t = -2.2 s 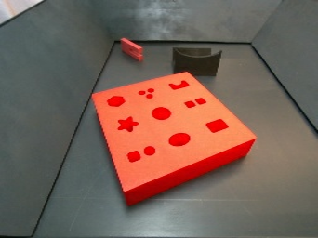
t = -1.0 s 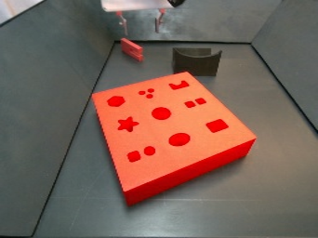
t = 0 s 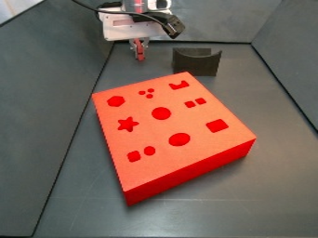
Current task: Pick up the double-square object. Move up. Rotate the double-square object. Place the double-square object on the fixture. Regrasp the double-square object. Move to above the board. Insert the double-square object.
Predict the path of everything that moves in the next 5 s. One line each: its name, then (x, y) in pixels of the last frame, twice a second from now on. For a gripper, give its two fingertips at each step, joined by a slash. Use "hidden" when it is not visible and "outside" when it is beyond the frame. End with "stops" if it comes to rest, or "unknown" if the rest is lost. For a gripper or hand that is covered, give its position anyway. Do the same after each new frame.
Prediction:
red double-square peg: (139, 49) (139, 49) (139, 47) (138, 39) (139, 25) (141, 22) (144, 22) (147, 21) (150, 22) (151, 24) (151, 25)
gripper: (148, 56)/(134, 58) (146, 57)/(135, 58) (145, 57)/(134, 58) (145, 47)/(134, 48) (148, 34)/(136, 36) (149, 31)/(136, 32) (148, 32)/(136, 31) (147, 33)/(137, 30) (146, 33)/(139, 29) (144, 34)/(141, 29) (142, 34)/(143, 29)

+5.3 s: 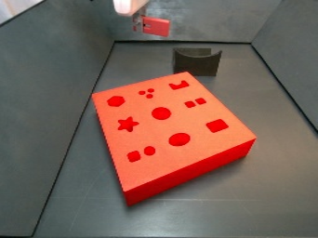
red double-square peg: (152, 26) (150, 27) (147, 28) (144, 29) (141, 32) (140, 44) (141, 57) stops
gripper: (140, 34)/(144, 29) (138, 34)/(146, 29) (137, 33)/(148, 30) (136, 32)/(149, 31) (136, 32)/(148, 32) (136, 46)/(148, 46) (137, 59)/(148, 59) (130, 52)/(156, 51) (129, 35)/(157, 34) (127, 29)/(155, 26) (129, 33)/(153, 26)

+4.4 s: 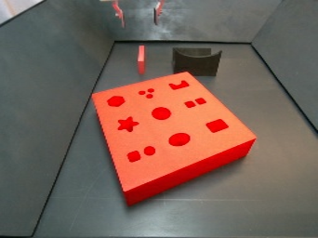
gripper: (127, 27)/(155, 24) (129, 32)/(154, 27) (132, 34)/(151, 25) (136, 35)/(147, 25) (141, 35)/(142, 24) (146, 35)/(137, 25) (151, 34)/(133, 26) (154, 32)/(130, 27) (156, 30)/(128, 29) (155, 34)/(127, 34) (155, 49)/(128, 49)

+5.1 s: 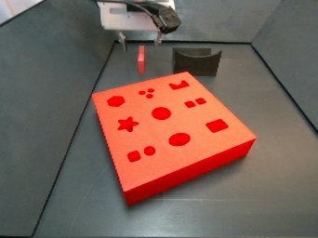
red double-square peg: (141, 60) (140, 60) (139, 50) (139, 34) (138, 15) (142, 2) (153, 3) (165, 3) (176, 2) (188, 1) (195, 0)
gripper: (155, 52)/(128, 51) (150, 61)/(135, 61) (149, 51)/(137, 51) (149, 39)/(137, 39) (149, 19)/(136, 19) outside (160, 5)/(145, 6) (172, 9)/(158, 9) (183, 10)/(169, 11) (194, 3)/(179, 4) (203, 3)/(189, 3)

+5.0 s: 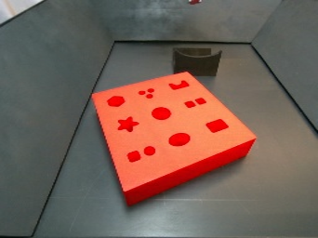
red double-square peg: (195, 0) (200, 1) (198, 25) (197, 34) (196, 43) (195, 48) stops
gripper: (203, 3)/(189, 3) (205, 13)/(191, 13) (202, 39)/(189, 39) (201, 59)/(189, 59) (210, 59)/(183, 59) (215, 38)/(186, 38) (220, 22)/(188, 21) (228, 2)/outside (228, 3)/outside (226, 1)/outside outside

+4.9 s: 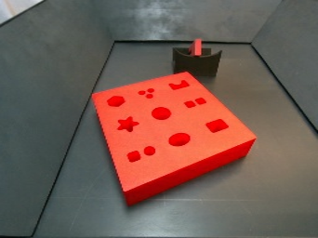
red double-square peg: (195, 48) (195, 48) (195, 48) (195, 48) (195, 48) (195, 48) hidden hidden (198, 5) hidden hidden
gripper: outside outside outside (215, 13)/(183, 11) (211, 35)/(181, 34) (209, 52)/(181, 52) (210, 53)/(181, 54) (203, 42)/(190, 42) (205, 15)/(191, 16) outside outside

